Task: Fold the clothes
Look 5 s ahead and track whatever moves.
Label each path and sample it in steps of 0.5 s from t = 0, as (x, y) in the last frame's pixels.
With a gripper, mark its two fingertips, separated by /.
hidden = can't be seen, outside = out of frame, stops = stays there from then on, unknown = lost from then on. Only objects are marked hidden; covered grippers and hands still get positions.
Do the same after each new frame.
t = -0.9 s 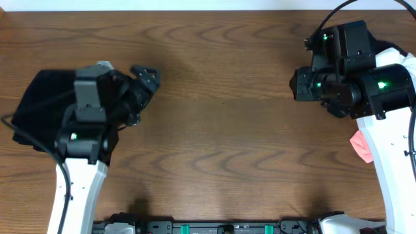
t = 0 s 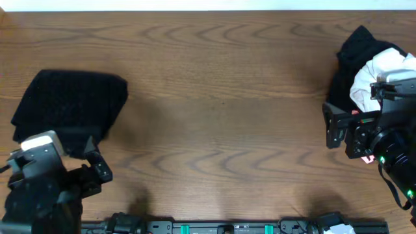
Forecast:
robot's left gripper: (39, 152)/(91, 138) (41, 156)/(93, 142) (41, 156)/(93, 142) (42, 156)/(93, 142) (42, 156)/(93, 142) (42, 156)/(93, 142) (42, 156)/(93, 142) (41, 147)/(92, 132) (92, 123)/(133, 121) (107, 135)/(144, 134) (111, 138)/(146, 137)
robot's right gripper: (325, 104)/(375, 96) (324, 115)/(374, 108) (330, 117)/(381, 111) (326, 133)/(367, 135) (299, 152)/(333, 150) (296, 155)/(328, 154) stops

